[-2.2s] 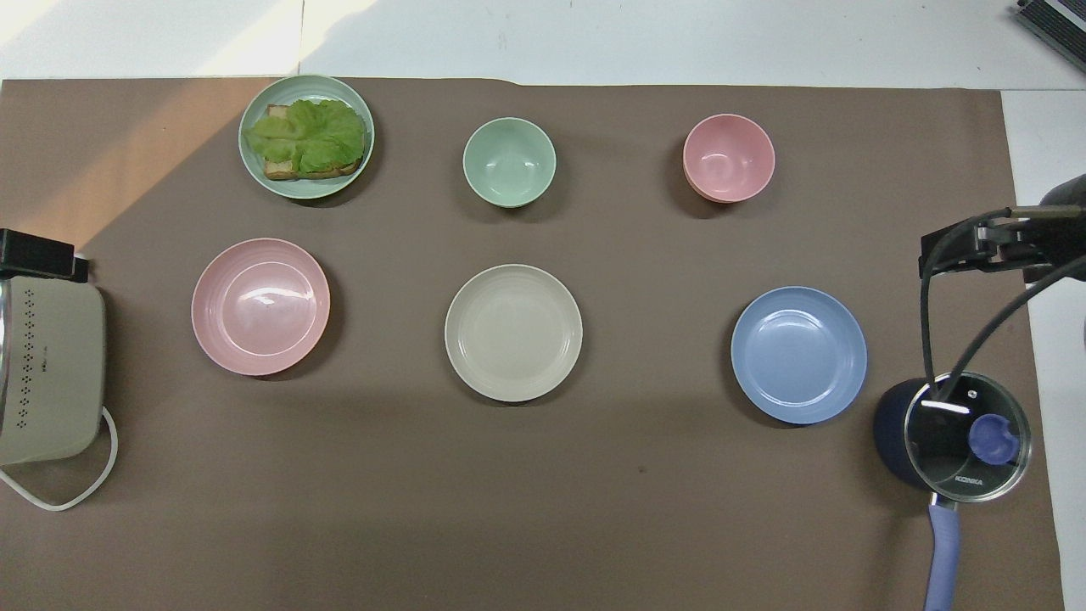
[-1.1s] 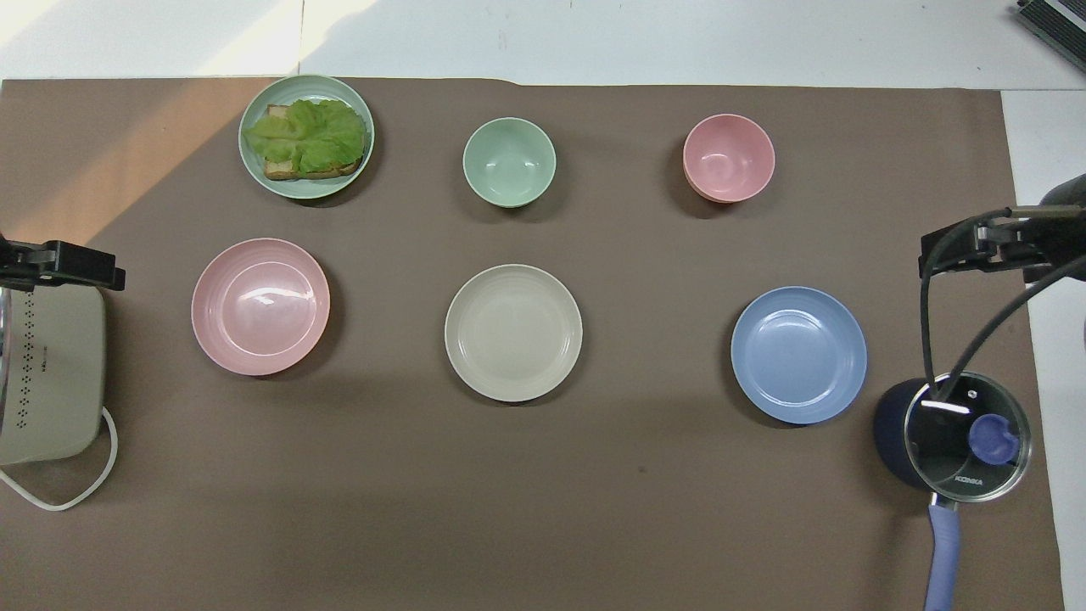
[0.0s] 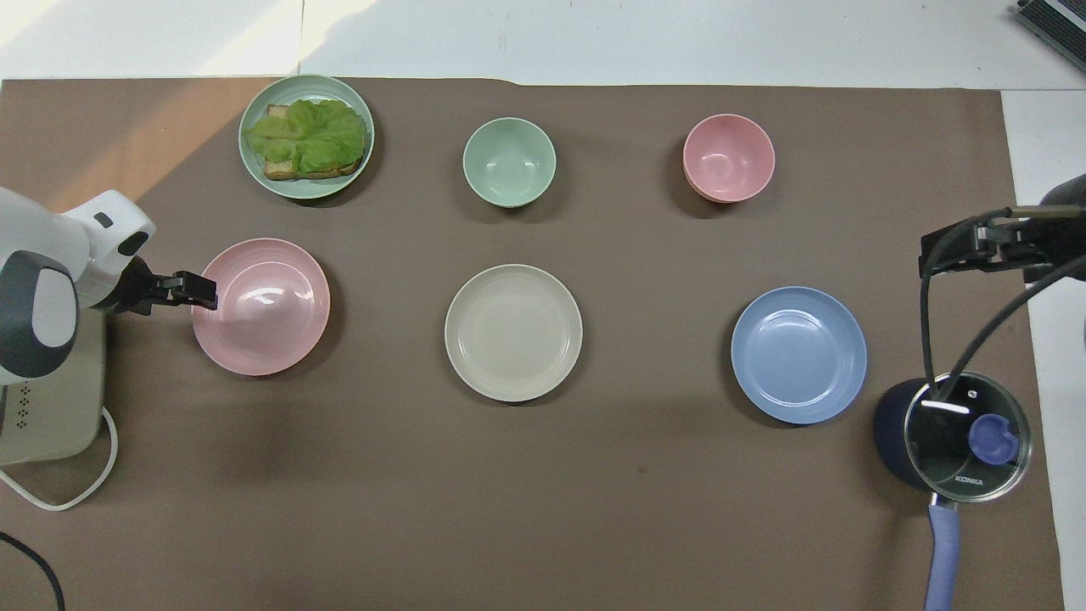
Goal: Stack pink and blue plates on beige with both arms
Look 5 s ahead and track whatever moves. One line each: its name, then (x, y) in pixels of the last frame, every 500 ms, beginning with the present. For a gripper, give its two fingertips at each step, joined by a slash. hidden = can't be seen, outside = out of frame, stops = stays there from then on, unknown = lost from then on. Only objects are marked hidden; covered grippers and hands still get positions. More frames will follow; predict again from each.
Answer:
pink plate: (260, 305) (260, 305) (267, 310) (288, 320) (370, 315) (462, 331) (506, 336) stops
robot's left gripper: (211, 303)/(150, 309) (233, 322)/(176, 333) (223, 330)/(201, 334) (218, 334)/(215, 335) (294, 324)/(291, 325) (413, 350)/(410, 351) (444, 342)/(422, 349) (376, 296)/(315, 313) (238, 258)/(161, 269) (183, 254)/(98, 257) (172, 255)/(86, 256)
robot's right gripper: (1027, 271)/(928, 267) (1027, 271)/(928, 267) (1027, 271)/(928, 267) (1027, 271)/(928, 267) (1029, 271)/(930, 267) (1031, 271)/(932, 267) (1031, 271)/(932, 267) (1032, 271)/(932, 267) (1036, 256)/(939, 250) (1026, 261)/(943, 257) (935, 295)/(871, 297)

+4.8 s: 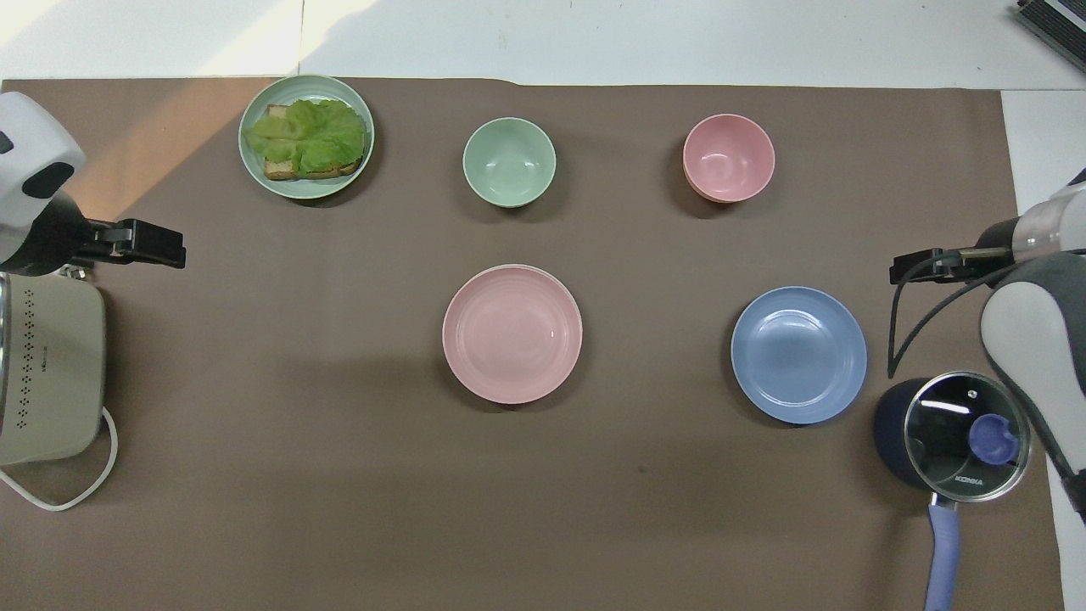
blue plate: (799, 355) (799, 355) (799, 355) (789, 349) (755, 332) (663, 314) (549, 309) (516, 314) (509, 327) stops
robot's right gripper: (970, 274)/(899, 274) (907, 321)/(849, 323) (876, 339)/(834, 341) (846, 341)/(841, 341) (831, 323)/(828, 323) (696, 307)/(693, 307) (602, 320)/(599, 319) (587, 330)/(584, 329) (583, 342)/(573, 339) (618, 347)/(565, 330) (748, 293)/(684, 270)

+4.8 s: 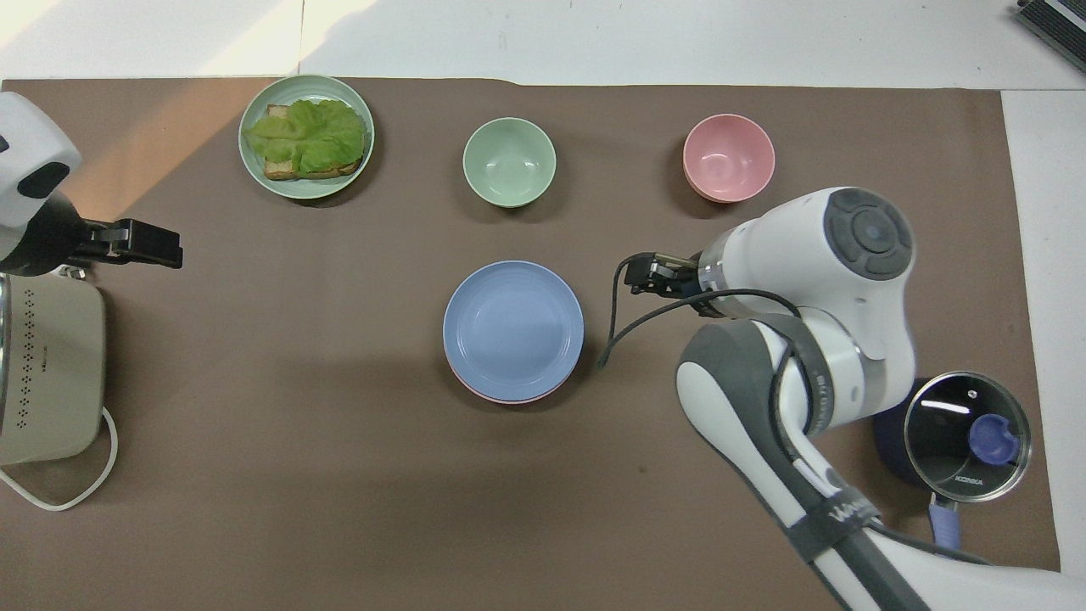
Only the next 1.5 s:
robot's right gripper: (696, 309)/(635, 289) (868, 282)/(799, 258) (1037, 294)/(943, 274) (1036, 280)/(938, 263)

